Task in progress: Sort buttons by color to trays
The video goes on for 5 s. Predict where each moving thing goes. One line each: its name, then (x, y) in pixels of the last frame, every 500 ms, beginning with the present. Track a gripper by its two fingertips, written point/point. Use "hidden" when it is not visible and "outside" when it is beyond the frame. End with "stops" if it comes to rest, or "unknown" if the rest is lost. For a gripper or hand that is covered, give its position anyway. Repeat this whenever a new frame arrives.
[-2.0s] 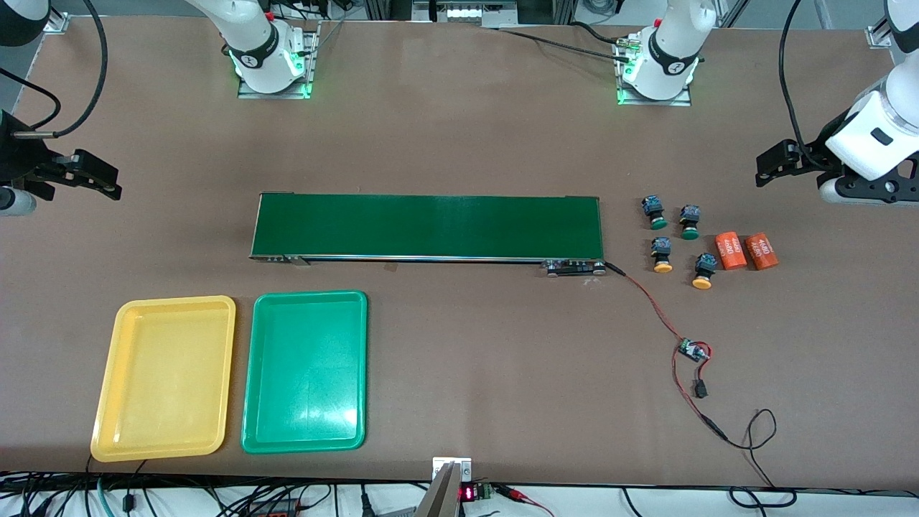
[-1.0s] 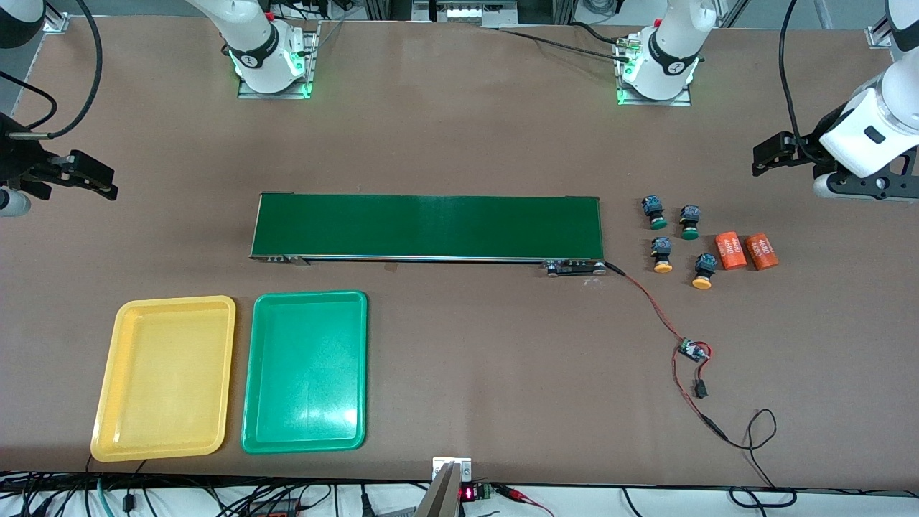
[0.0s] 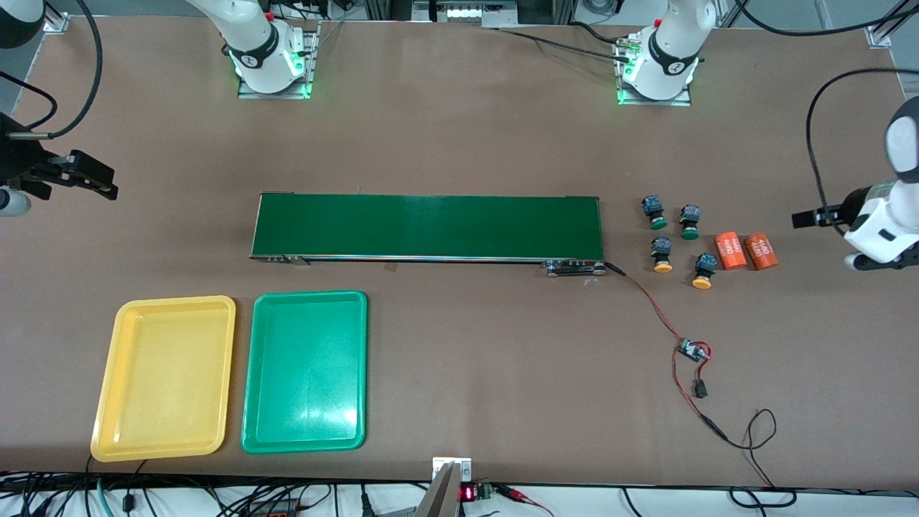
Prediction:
orange cylinder: (761, 251) (761, 251) (763, 251) (767, 251) (779, 252) (779, 247) (744, 246) hidden (561, 217) (558, 219) (551, 215)
robot's left gripper: (795, 222)/(842, 215) (775, 248)/(815, 241) (758, 250)/(793, 243) (752, 253)/(782, 247) (761, 256)/(780, 253) (785, 240)/(807, 240) (703, 230)/(721, 242) (610, 214)/(619, 234) (564, 208)/(567, 228) (573, 208)/(578, 239) (643, 207)/(672, 242)

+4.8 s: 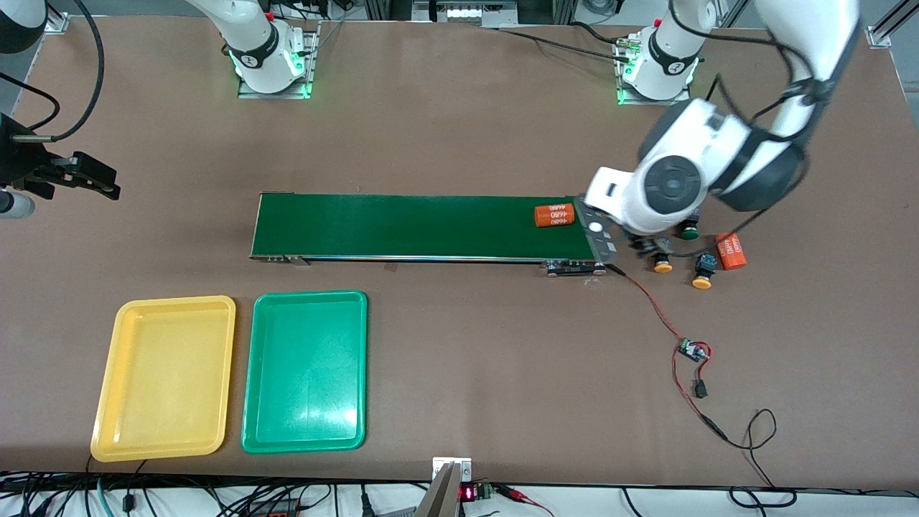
orange cylinder: (554, 215) (546, 215) (539, 222) (530, 222) (522, 221) (513, 221) (505, 221) (497, 221) (489, 221) (481, 221) (473, 221)
yellow push button: (662, 254) (662, 254) (662, 254) (662, 254) (662, 254) (662, 252) (662, 250) hidden hidden (544, 223) (538, 223)
robot's left gripper: (616, 202)/(633, 242) (660, 223)/(703, 241) (673, 243)/(717, 246) (656, 251)/(694, 253) (645, 254)/(679, 257) (648, 248)/(666, 249) (648, 243)/(666, 244) (579, 216)/(597, 218) (547, 213)/(563, 215) (551, 216)/(589, 220) (656, 248)/(702, 247)

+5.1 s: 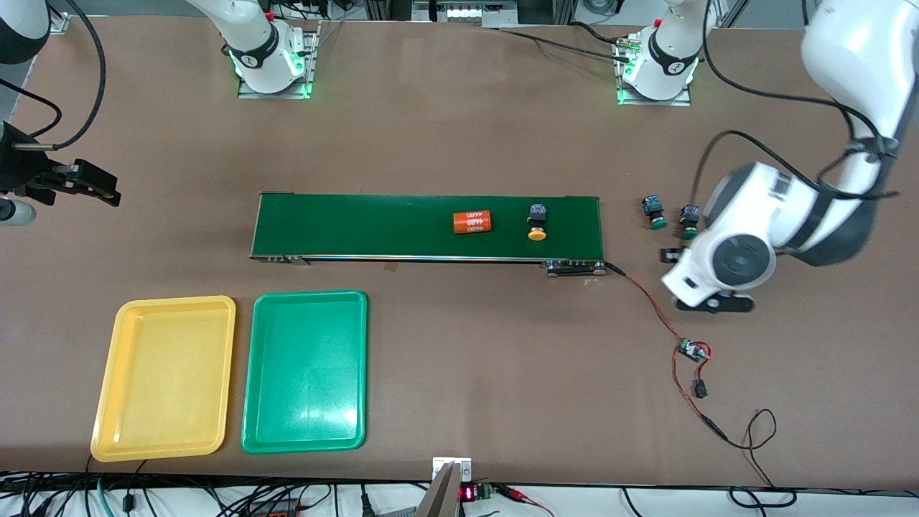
orange cylinder: (471, 221) (464, 221) (455, 221) (448, 221) (439, 221) (432, 221) (425, 221) (416, 221) (409, 221) (401, 221) (392, 221)
yellow push button: (537, 223) (529, 223) (521, 223) (513, 223) (505, 223) (498, 223) (491, 223) (482, 223) (475, 222) (467, 221) (458, 221)
yellow push button: hidden (704, 271) hidden hidden hidden hidden hidden hidden hidden (541, 225) (533, 225)
robot's left gripper: (676, 254)/(723, 253) (692, 263)/(733, 267) (687, 260)/(727, 266) (685, 265)/(721, 272) (692, 268)/(709, 271) (669, 252)/(687, 256) (595, 230)/(613, 233) (548, 221)/(565, 222) (547, 229)/(582, 228) (617, 242)/(664, 245) (707, 249)/(756, 250)

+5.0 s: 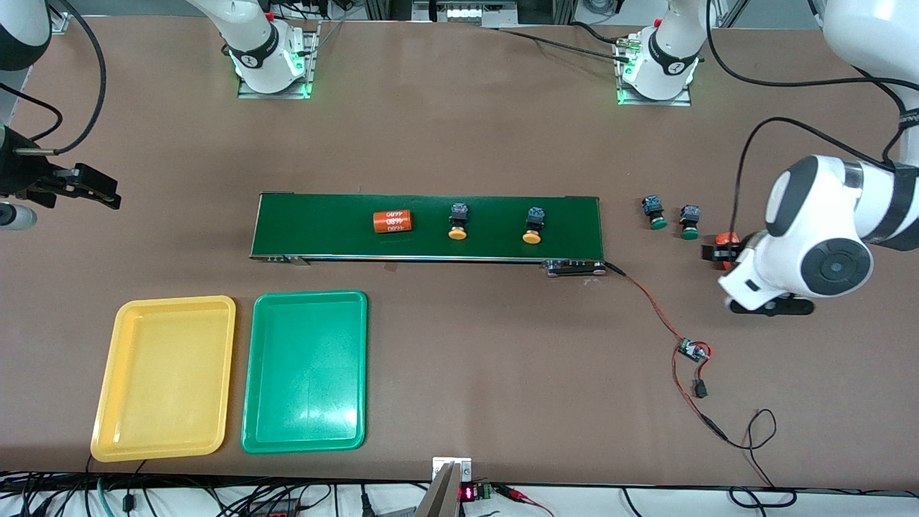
orange cylinder: (392, 221) (384, 221) (376, 221) (368, 221) (360, 221) (352, 221) (343, 221) (334, 221) (326, 220) (316, 220) (307, 220)
orange cylinder: (731, 250) (731, 250) (731, 250) (730, 251) (729, 253) hidden hidden (569, 226) (554, 228) (543, 226) (534, 223)
yellow push button: (458, 221) (450, 221) (442, 221) (434, 221) (426, 221) (418, 221) (410, 221) (402, 220) (395, 220) (385, 224) (348, 241)
yellow push button: (533, 225) (526, 225) (518, 225) (510, 225) (502, 225) (493, 225) (484, 225) (476, 224) (468, 224) (458, 224) (449, 224)
robot's left gripper: (711, 249)/(760, 249) (739, 256)/(786, 257) (717, 248)/(757, 248) (709, 247)/(746, 247) (719, 250)/(739, 250) (695, 239)/(718, 243) (606, 214)/(622, 229) (563, 217)/(570, 236) (556, 215)/(564, 245) (612, 211)/(637, 245) (660, 213)/(701, 225)
robot's right gripper: (56, 202)/(115, 204) (68, 209)/(126, 210) (74, 210)/(132, 210) (148, 236)/(202, 232) (249, 244)/(297, 241) (339, 223)/(383, 224) (375, 220)/(415, 220) (373, 211)/(411, 213) (372, 213)/(409, 215) (379, 218)/(396, 219) (340, 255)/(358, 257)

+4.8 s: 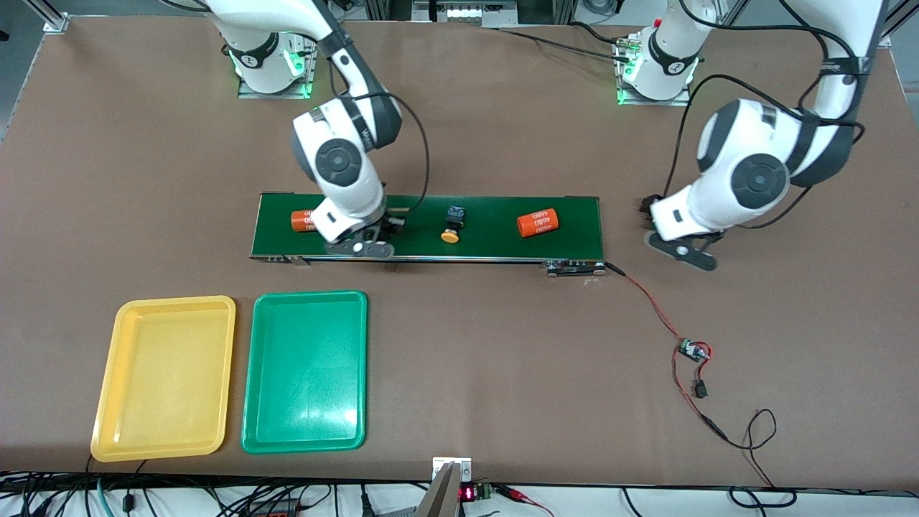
orange cylinder: (310, 220) (302, 219) (294, 219) (285, 218) (277, 218) (268, 218) (261, 218) hidden hidden (220, 243) (220, 243)
orange cylinder: (537, 223) (529, 223) (521, 223) (512, 223) (504, 223) (495, 223) (487, 223) (480, 223) (471, 223) (462, 223) (454, 223)
yellow push button: (376, 228) (304, 261) (232, 293) (190, 318) (197, 333) (200, 346) stops
yellow push button: (452, 224) (444, 224) (436, 224) (428, 224) (419, 224) (410, 224) (402, 224) (393, 224) (384, 224) (376, 224) (367, 225)
green push button: (655, 213) hidden hidden hidden hidden hidden (561, 227) (553, 228) (545, 228) (536, 228) (527, 228)
robot's left gripper: (647, 216)/(685, 235) (654, 200)/(693, 206) (638, 206)/(675, 205) (637, 207)/(661, 207) (651, 209)/(668, 209) (599, 213)/(616, 214) (551, 222)/(568, 223) (560, 219)/(598, 221) (656, 217)/(698, 218) (687, 211)/(726, 219) (675, 211)/(710, 221)
robot's right gripper: (370, 233)/(387, 235) (269, 284)/(287, 287) (200, 305)/(219, 304) (181, 314)/(200, 311) (188, 330)/(206, 328) (184, 340)/(219, 338) (201, 307)/(241, 305) (296, 260)/(338, 262) (341, 228)/(381, 235) (350, 214)/(389, 223) (352, 215)/(388, 224)

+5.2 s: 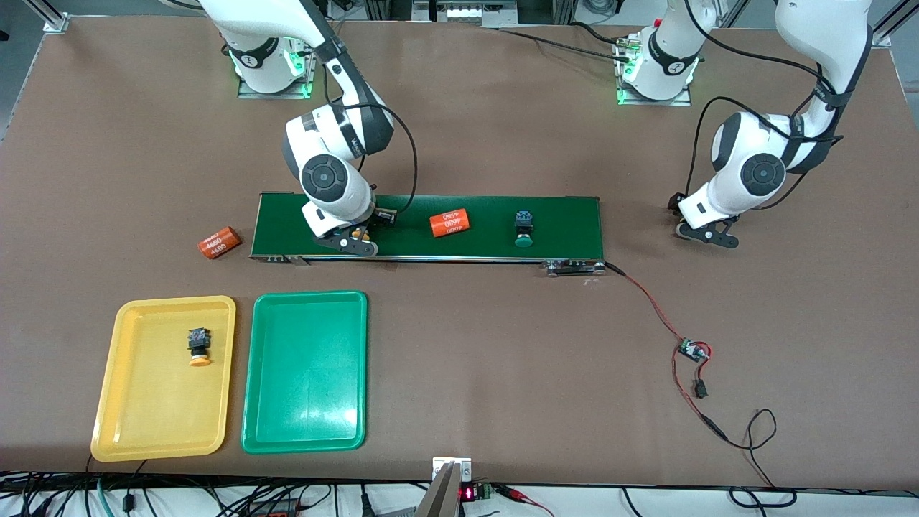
orange cylinder: (449, 223) (441, 223) (432, 223) (424, 223) (415, 223) (407, 221) (398, 221) (390, 221) (382, 221) (373, 221) (365, 221)
yellow push button: (363, 225) (342, 238) (238, 290) (172, 324) (157, 342) (161, 350) stops
green push button: (523, 228) (514, 228) (507, 228) (498, 228) (491, 228) (482, 228) (473, 228) (465, 228) (457, 227) (447, 227) (439, 227)
green push button: hidden hidden hidden (570, 224) (565, 225) (557, 225) (548, 225) (540, 225) (531, 225) (522, 225) (514, 225)
robot's left gripper: (675, 211)/(708, 220) (685, 221)/(700, 226) (643, 221)/(659, 226) (569, 210)/(584, 215) (555, 212)/(579, 219) (604, 202)/(645, 210) (709, 191)/(758, 202) (759, 186)/(814, 196) (781, 182)/(838, 190) (782, 183)/(839, 190) (766, 187)/(823, 194)
robot's right gripper: (357, 216)/(384, 223) (349, 228)/(365, 232) (243, 292)/(262, 293) (163, 322)/(182, 319) (150, 345)/(168, 341) (151, 344)/(183, 340) (143, 346)/(186, 337) (167, 346)/(212, 335) (176, 336)/(221, 328) (182, 300)/(228, 297) (198, 282)/(242, 279)

